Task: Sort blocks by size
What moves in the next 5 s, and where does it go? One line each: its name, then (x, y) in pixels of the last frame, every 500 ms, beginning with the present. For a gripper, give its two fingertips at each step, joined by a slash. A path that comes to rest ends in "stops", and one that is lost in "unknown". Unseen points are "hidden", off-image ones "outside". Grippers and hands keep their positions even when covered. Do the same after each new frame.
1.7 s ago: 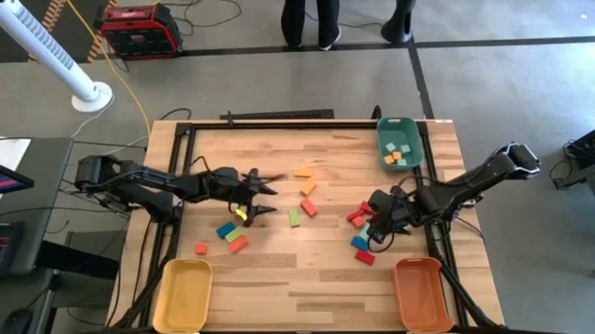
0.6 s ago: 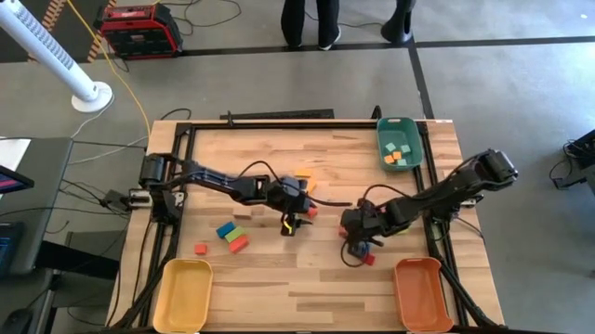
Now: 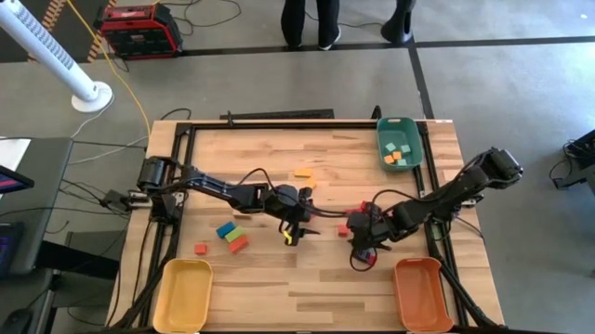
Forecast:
robot's left gripper: (324, 217)/(320, 233) (335, 221)/(333, 235) (343, 223)/(343, 237) (344, 230)/(343, 238) (343, 229)/(342, 236) (343, 217)/(341, 225) (345, 220)/(343, 228) (346, 222)/(344, 230) (347, 226)/(344, 234) stops
robot's right gripper: (348, 242)/(352, 228) (358, 252)/(362, 237) (372, 257)/(377, 242) (371, 255)/(376, 240) (368, 252)/(374, 236) (357, 240)/(363, 224) (347, 228)/(353, 213) (344, 231)/(350, 215) (342, 234)/(347, 218) stops

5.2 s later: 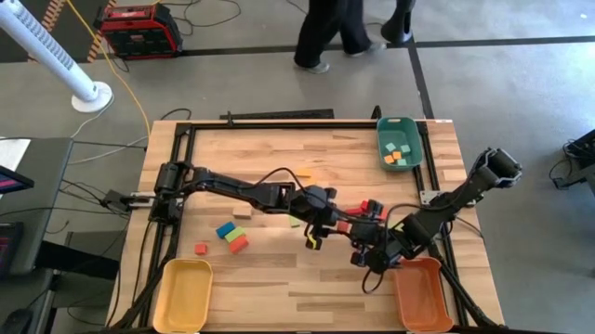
small red cube: (342, 226) hidden hidden hidden hidden hidden hidden (392, 146) hidden hidden (392, 146)
robot's left gripper: (344, 224)/(341, 234) (335, 213)/(333, 223) (317, 193)/(317, 202) (300, 179)/(301, 189) (288, 183)/(288, 192) (287, 186)/(287, 195) (283, 215)/(279, 224) (277, 222)/(274, 232) (272, 210)/(271, 220) (249, 203)/(249, 213) (247, 205)/(247, 219)
robot's right gripper: (342, 229)/(346, 219) (346, 217)/(351, 208) (356, 192)/(363, 185) (375, 164)/(383, 158) (393, 143)/(401, 138) (397, 142)/(406, 138) (394, 143)/(407, 137) (374, 143)/(386, 135) (345, 179)/(352, 166) (340, 206)/(346, 192) (338, 211)/(344, 197)

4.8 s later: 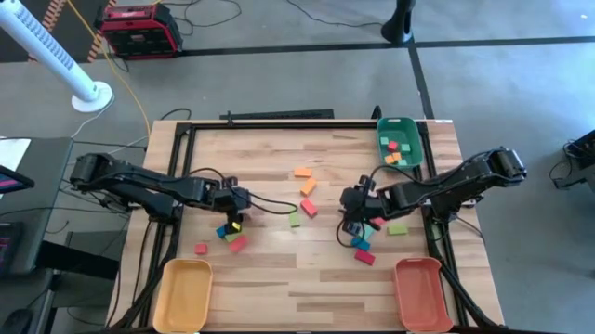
robot's left gripper: (247, 201)/(248, 214) (245, 204)/(245, 218) (249, 203)/(249, 210) (218, 226)/(217, 234) (192, 269)/(193, 277) (188, 273)/(191, 288) (192, 227)/(200, 239) (190, 213)/(203, 219) (192, 227)/(206, 231) (195, 233)/(210, 237) (196, 241)/(210, 245)

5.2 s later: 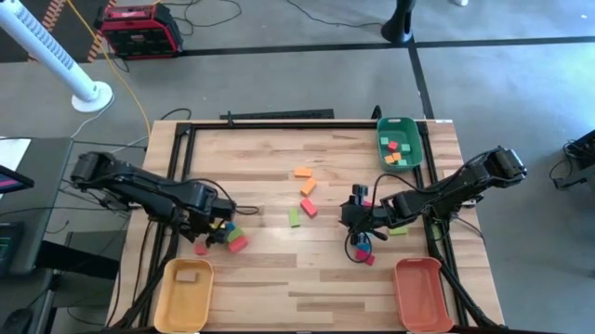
small red cube: (200, 249) (203, 249) (208, 248) hidden (286, 154) hidden hidden (325, 173) stops
robot's left gripper: (194, 244)/(207, 248) (199, 251)/(210, 254) (208, 250)/(214, 252) (241, 225)/(246, 228) (287, 153)/(290, 157) (327, 147)/(330, 153) (328, 167)/(331, 174) (323, 154)/(326, 163) (281, 135)/(285, 146) (246, 163)/(251, 175) (236, 182)/(241, 193)
robot's right gripper: (339, 222)/(340, 206) (339, 222)/(339, 206) (338, 222)/(339, 206) (342, 223)/(344, 207) (355, 239)/(359, 224) (369, 247)/(375, 233) (368, 237)/(375, 224) (358, 217)/(366, 204) (335, 189)/(342, 177) (330, 168)/(338, 158) (319, 172)/(327, 162)

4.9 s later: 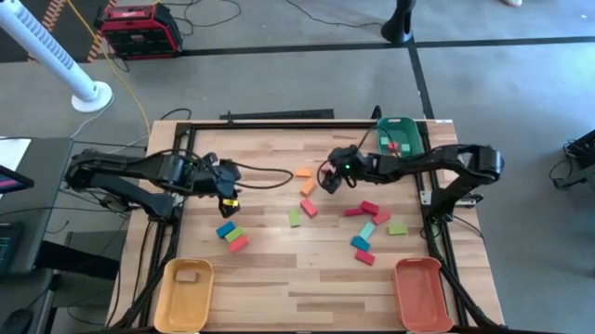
robot's left gripper: (236, 179)/(241, 190) (238, 186)/(243, 197) (238, 185)/(243, 196) (239, 185)/(243, 196) (244, 189)/(248, 200) (246, 191)/(250, 202) (244, 203)/(247, 214) (223, 217)/(227, 227) (218, 226)/(221, 236) (219, 227)/(222, 237) (223, 227)/(225, 233)
robot's right gripper: (321, 172)/(329, 162) (321, 174)/(330, 164) (327, 174)/(332, 168) (349, 162)/(356, 156) (393, 149)/(402, 146) (394, 150)/(407, 145) (383, 149)/(395, 142) (370, 163)/(380, 153) (365, 170)/(374, 159) stops

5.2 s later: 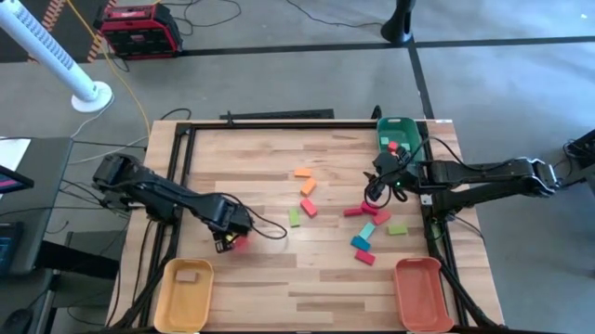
red rectangular block: (239, 244) (239, 244) (239, 244) (239, 244) (239, 244) (239, 244) (244, 244) (259, 238) stops
robot's left gripper: (220, 225)/(222, 232) (199, 247)/(200, 254) (181, 279)/(183, 287) (182, 275)/(185, 289) (206, 246)/(209, 262) (220, 234)/(222, 248) (224, 235)/(226, 248) (250, 218)/(253, 230) (240, 206)/(243, 220) (232, 212)/(239, 229) (228, 209)/(236, 225)

